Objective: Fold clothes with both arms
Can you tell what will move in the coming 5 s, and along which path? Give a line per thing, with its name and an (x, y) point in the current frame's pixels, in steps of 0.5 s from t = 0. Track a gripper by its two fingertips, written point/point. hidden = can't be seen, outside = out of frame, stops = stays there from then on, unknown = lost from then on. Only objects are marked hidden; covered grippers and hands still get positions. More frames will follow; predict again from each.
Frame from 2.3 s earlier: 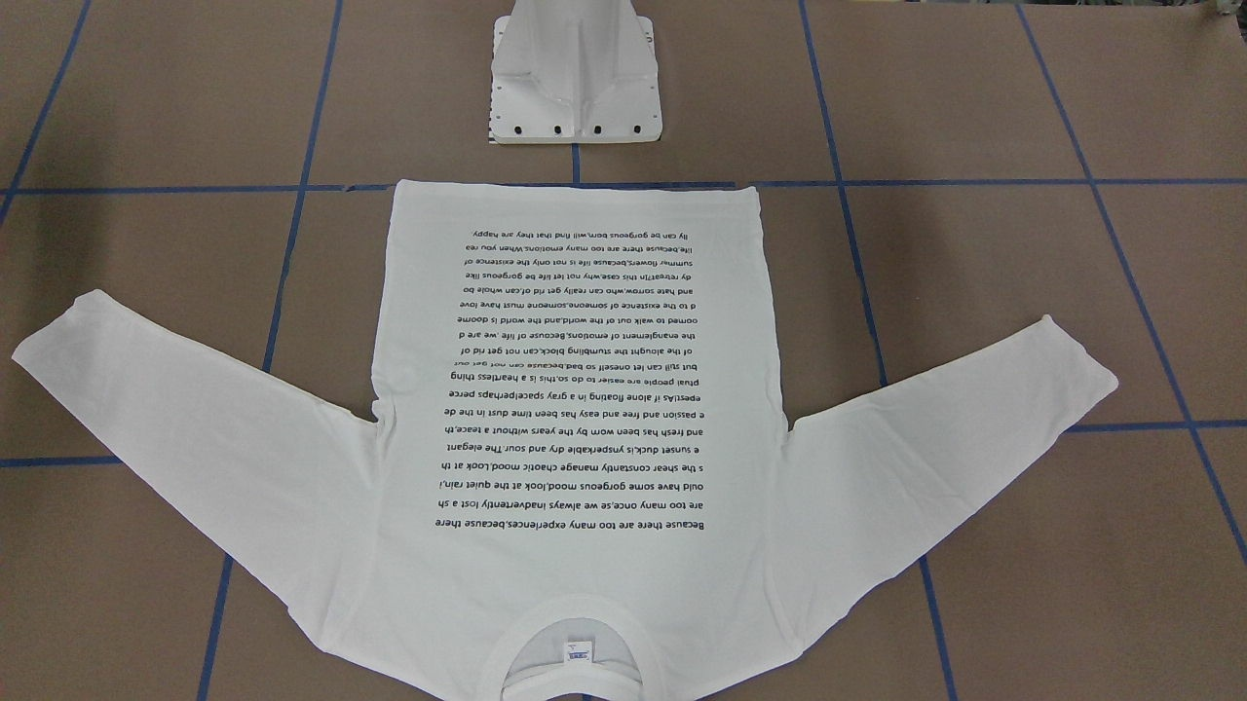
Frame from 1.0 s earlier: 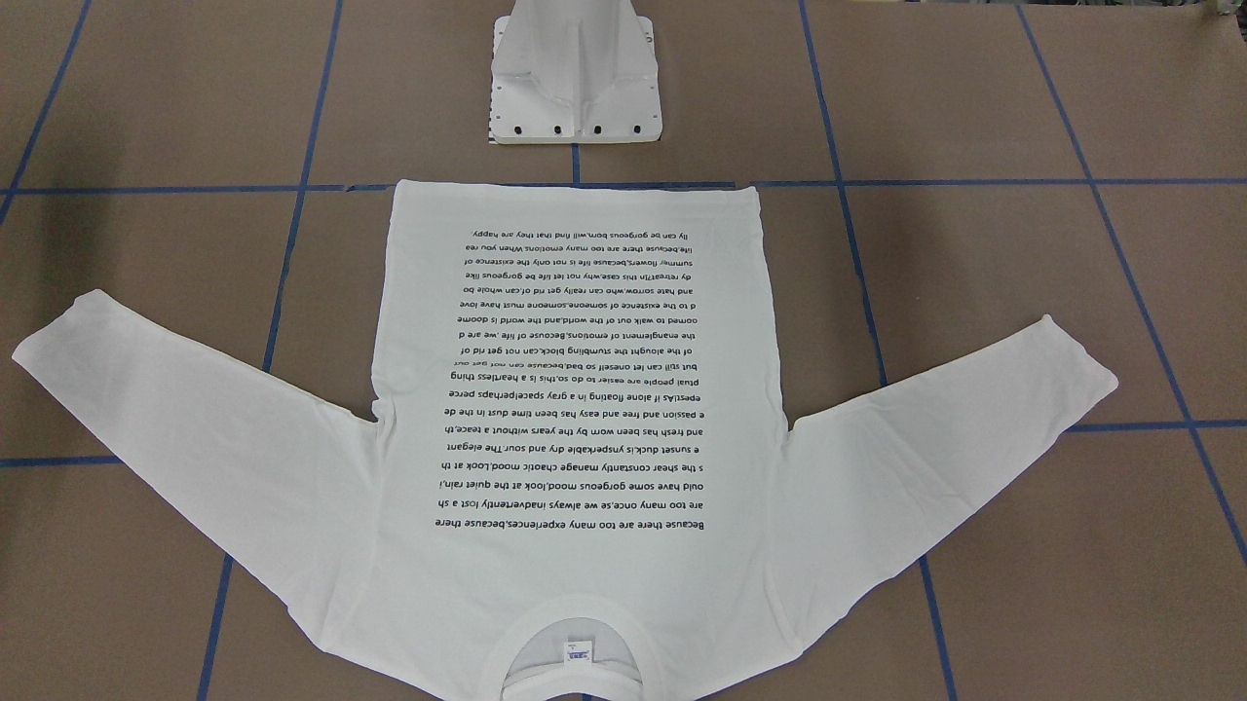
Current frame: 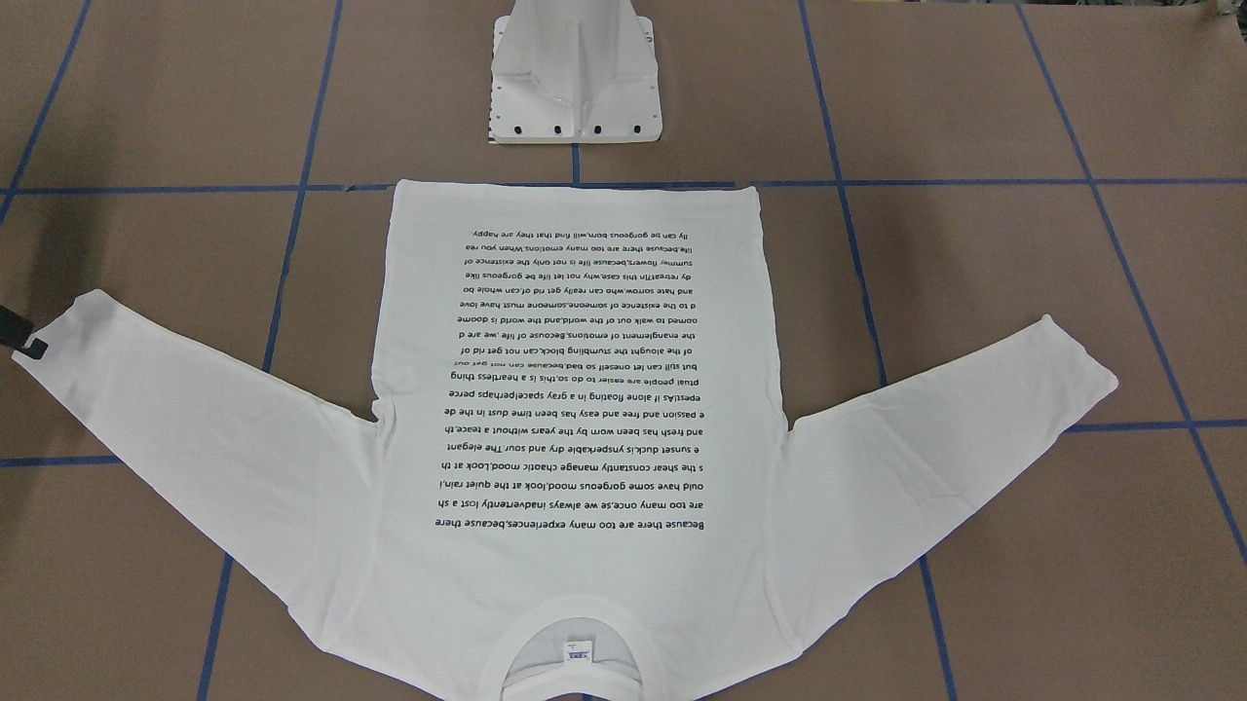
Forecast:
white long-sleeved shirt: (569, 454) (569, 454) (570, 454) (573, 454) (576, 454) (596, 457) (616, 459) (628, 458) (639, 458) stops
robot's right gripper: (43, 352)/outside (52, 350)/(1, 341) (52, 349)/(14, 342) (44, 343)/(43, 342) (72, 333)/(71, 332) (223, 368)/(223, 367) (451, 377)/(450, 376) (650, 349)/(649, 348) (745, 359)/(743, 359) (745, 380)/(743, 379) (795, 381)/(741, 368)

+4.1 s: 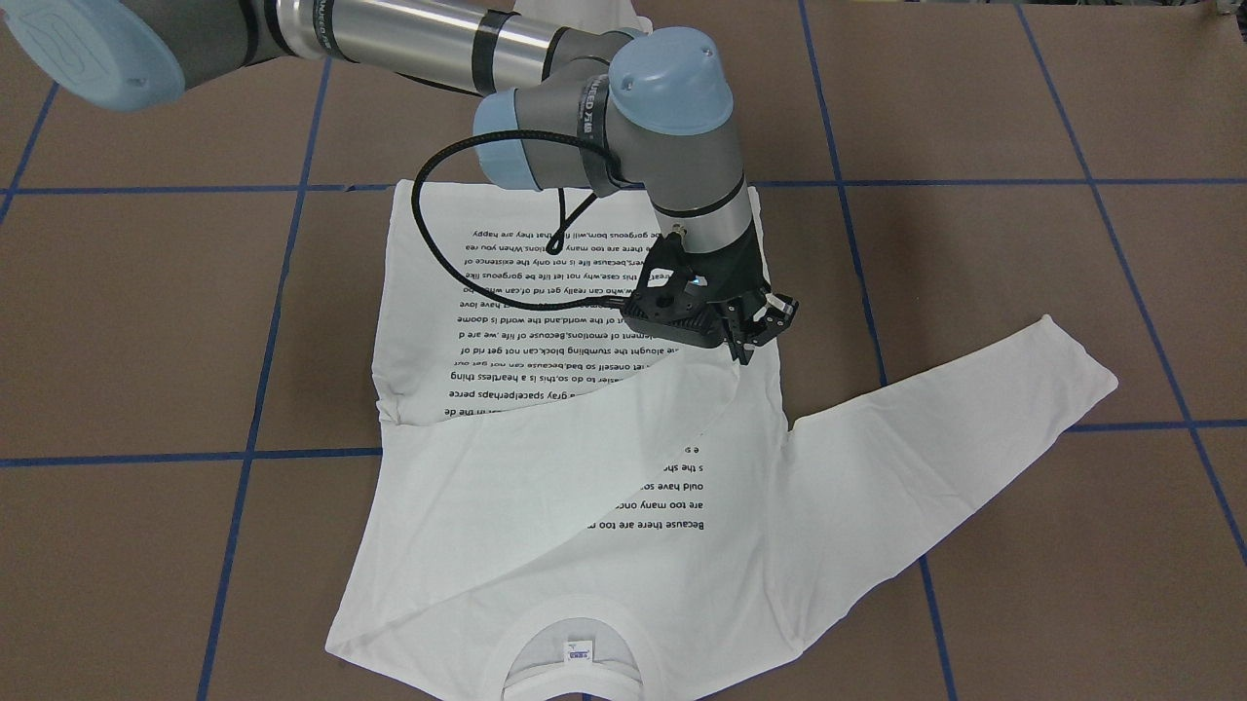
robot's left gripper: outside outside outside outside/(1192, 323) (1202, 364)/(1145, 357) (1176, 383)/(1125, 376) (1140, 382)/(1094, 375) (1127, 382)/(1095, 376) (1123, 381)/(1093, 376) (1113, 380)/(1087, 375) (1095, 379)/(1094, 379)
robot's right gripper: (747, 363)/(746, 362) (746, 382)/(743, 381) (804, 379)/(739, 363) (769, 371)/(693, 349) (631, 361)/(566, 338) (578, 343)/(519, 322) (570, 342)/(511, 321) (560, 335)/(502, 315) stops

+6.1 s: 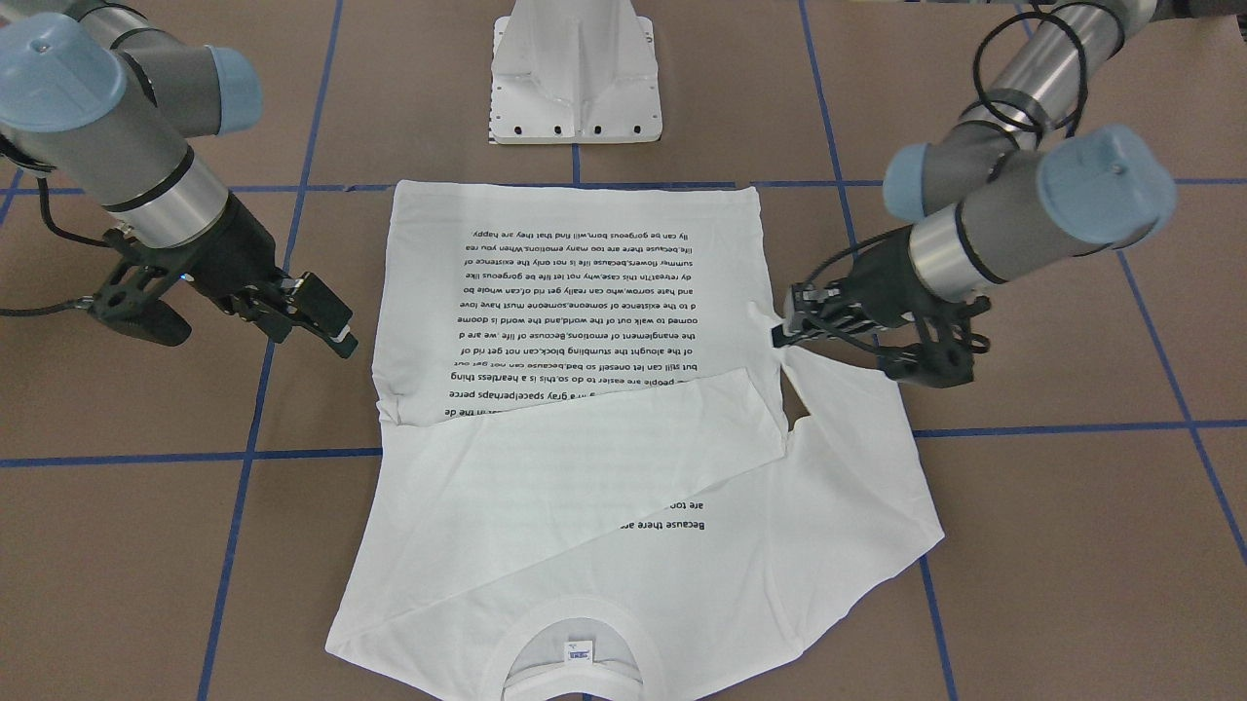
white long-sleeved shirt: (610, 460) (594, 457) (578, 454) stops
robot's left gripper: (777, 341)/(776, 340) (522, 342)/(521, 342) (437, 336)/(435, 335) (406, 332)/(405, 331) (381, 351)/(380, 350) (384, 354)/(368, 351) (445, 339)/(387, 331) (600, 317)/(539, 306) (687, 299)/(631, 286) (699, 298)/(644, 286) (699, 298)/(644, 287)
robot's right gripper: (348, 351)/(287, 338) (271, 356)/(208, 343) (199, 352)/(135, 342) (187, 350)/(122, 340) (187, 350)/(122, 340) (189, 350)/(124, 341) (239, 331)/(175, 323) (389, 267)/(332, 256) (444, 208)/(397, 190) (447, 198)/(407, 176) (423, 202)/(390, 180)

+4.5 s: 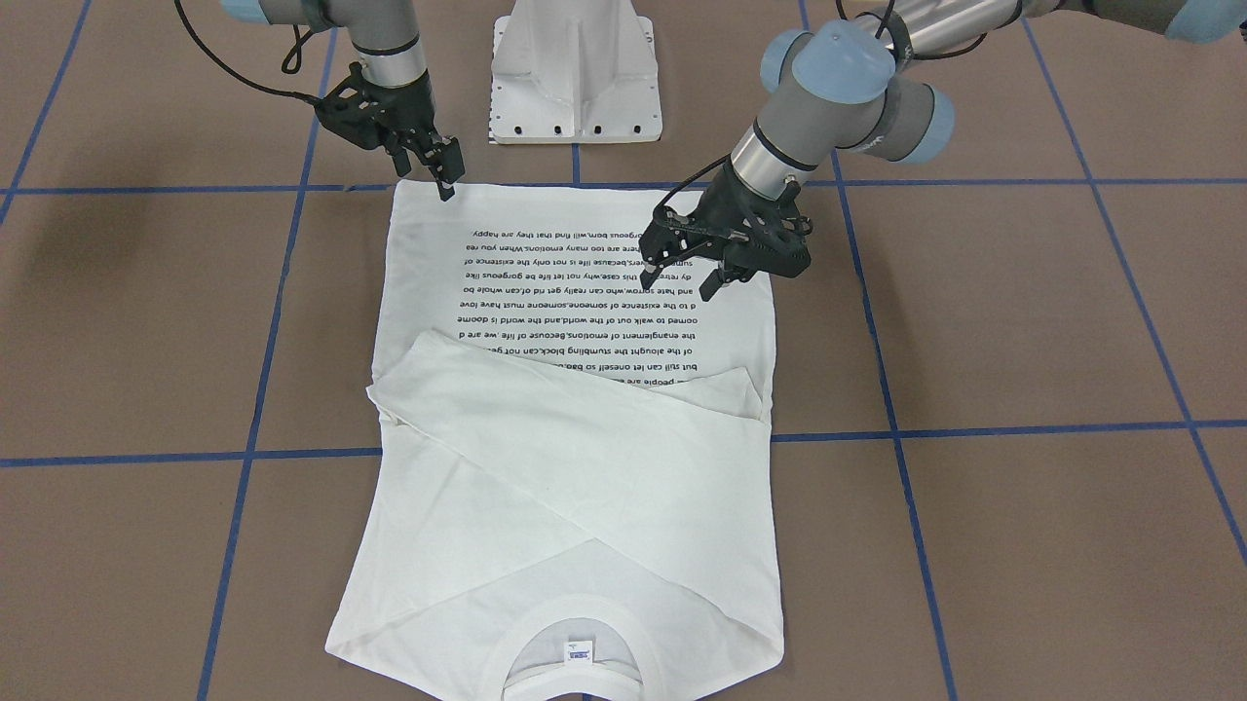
robot's left gripper: (699, 298)/(644, 286) (699, 298)/(644, 287) (699, 299)/(644, 287) (699, 298)/(644, 287) (699, 298)/(644, 287) (699, 297)/(644, 285) (733, 280)/(679, 275) (784, 216)/(733, 218) (778, 184)/(732, 193) (770, 184)/(732, 193) (763, 191)/(740, 198)
robot's right gripper: (447, 198)/(407, 176) (423, 202)/(390, 180) (419, 197)/(391, 178) (419, 194)/(392, 175) (416, 191)/(398, 178) (408, 182)/(408, 182) (409, 176)/(409, 176) stops

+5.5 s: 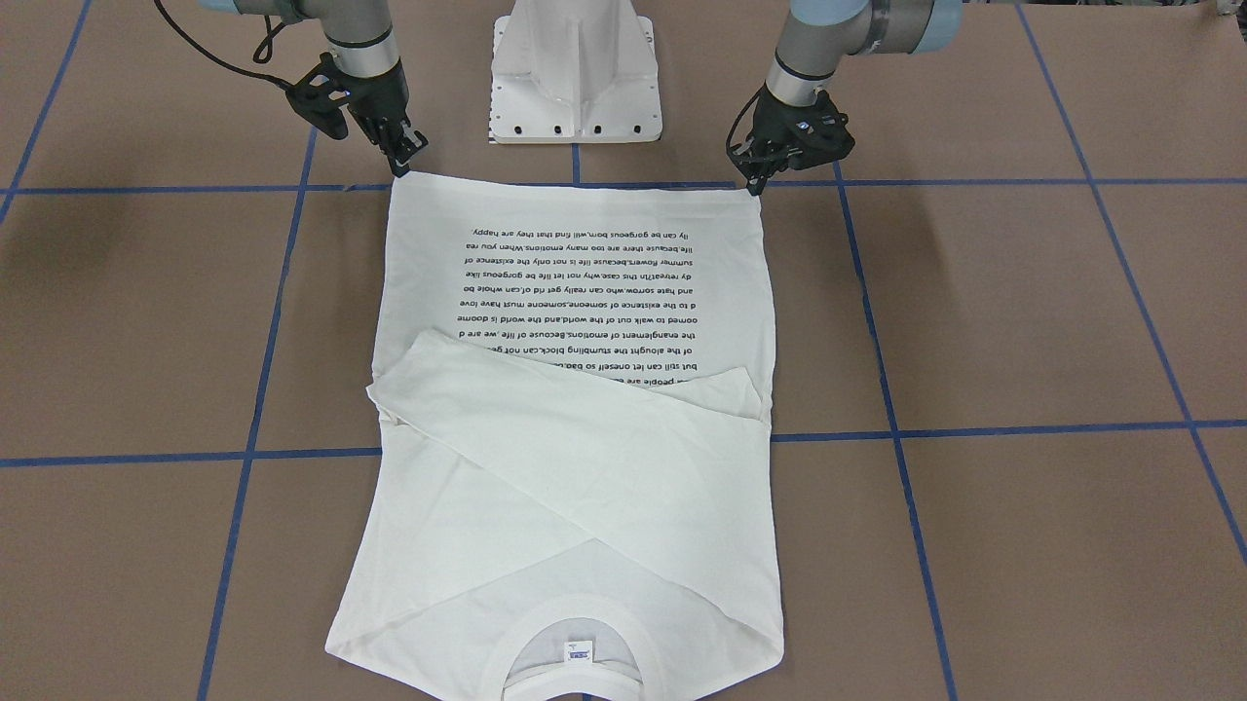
white long-sleeved shirt: (571, 452) (563, 422) (555, 394) (555, 380) (555, 407) (555, 434) (555, 461) (555, 466) stops
robot's left gripper: (751, 195)/(751, 195) (740, 175)/(739, 175) (710, 119)/(710, 119) (704, 91)/(704, 91) (699, 164)/(699, 164) (739, 308)/(739, 308) (798, 408)/(798, 408) (796, 502)/(796, 502) (778, 544)/(778, 544) (774, 559)/(774, 560) (779, 558)/(765, 562)
robot's right gripper: (402, 174)/(402, 174) (409, 154)/(409, 154) (396, 117)/(396, 117) (386, 114)/(386, 114) (400, 193)/(400, 193) (361, 296)/(361, 296) (309, 390)/(309, 390) (318, 470)/(318, 470) (327, 504)/(327, 504) (327, 515)/(327, 515) (327, 521)/(326, 520)

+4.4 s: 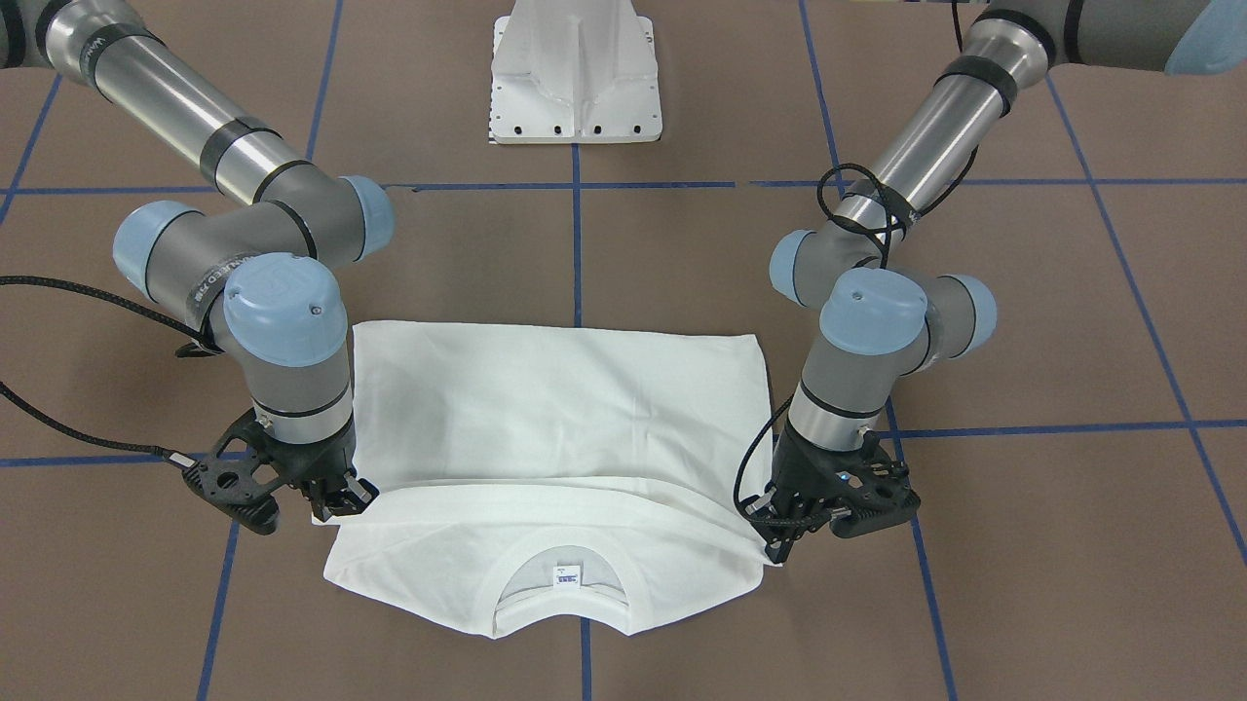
white long-sleeved shirt: (553, 475) (553, 475) (553, 475) (553, 475) (553, 475) (553, 475) (553, 475) (552, 473) (552, 472) (524, 445) (474, 376)
robot's left gripper: (775, 558)/(775, 559) (773, 560)/(771, 560) (790, 556)/(751, 564) (790, 557)/(750, 564) (793, 555)/(753, 562) (798, 554)/(758, 561) (800, 552)/(761, 559) (800, 551)/(760, 558) (798, 550)/(759, 557) (799, 549)/(760, 555) (781, 518)/(741, 521)
robot's right gripper: (326, 513)/(326, 513) (327, 519)/(327, 519) (317, 535)/(293, 519) (314, 450)/(290, 431) (380, 344)/(353, 322) (386, 327)/(359, 304) (375, 339)/(354, 315) (374, 341)/(357, 319) (370, 327)/(370, 326) (351, 291)/(351, 290) (347, 192)/(346, 191)

